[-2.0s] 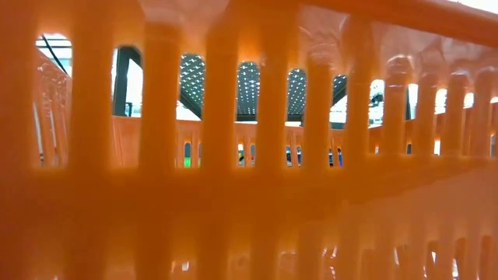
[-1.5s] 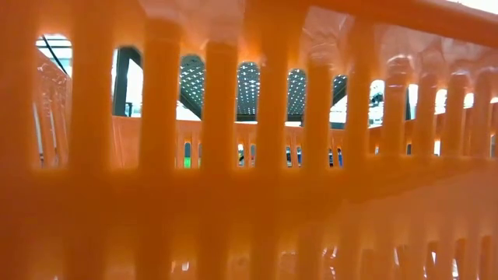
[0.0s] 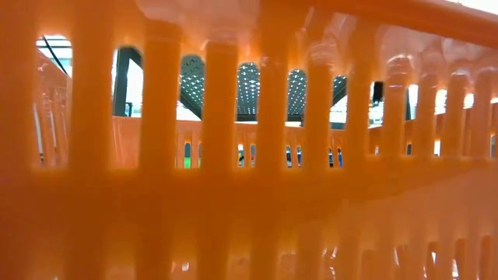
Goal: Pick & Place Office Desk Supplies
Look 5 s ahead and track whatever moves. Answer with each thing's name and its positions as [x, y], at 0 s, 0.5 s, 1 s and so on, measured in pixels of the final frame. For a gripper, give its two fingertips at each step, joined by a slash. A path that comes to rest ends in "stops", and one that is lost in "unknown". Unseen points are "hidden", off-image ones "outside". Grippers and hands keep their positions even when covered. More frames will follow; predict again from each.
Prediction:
left gripper: outside outside outside outside outside outside outside outside outside [140, 138]/[160, 138] [111, 135]/[138, 135]
right gripper: [360, 103]/[377, 103] [360, 126]/[375, 126] [367, 144]/[382, 144] [375, 152]/[391, 152] [377, 154]/[392, 154] [377, 154]/[395, 154] [374, 148]/[400, 148] [362, 136]/[389, 136] [351, 121]/[377, 121] outside outside

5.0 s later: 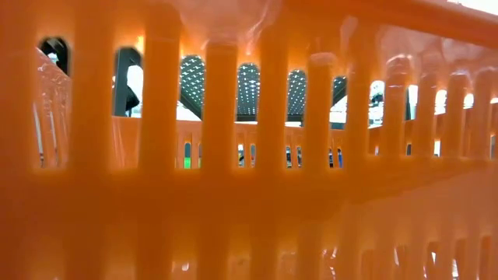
left gripper: [109, 135]/[136, 135] [107, 135]/[135, 135] [95, 136]/[124, 136] [71, 146]/[102, 146] [62, 153]/[93, 153] [61, 160]/[91, 160] [64, 164]/[88, 164] [68, 167]/[86, 167] [69, 166]/[86, 166] [70, 164]/[87, 164] [74, 156]/[91, 156]

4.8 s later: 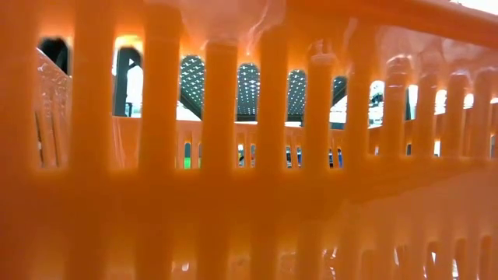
left gripper: [70, 163]/[87, 163] [81, 144]/[98, 144] [91, 124]/[108, 124] outside outside outside outside outside outside outside outside

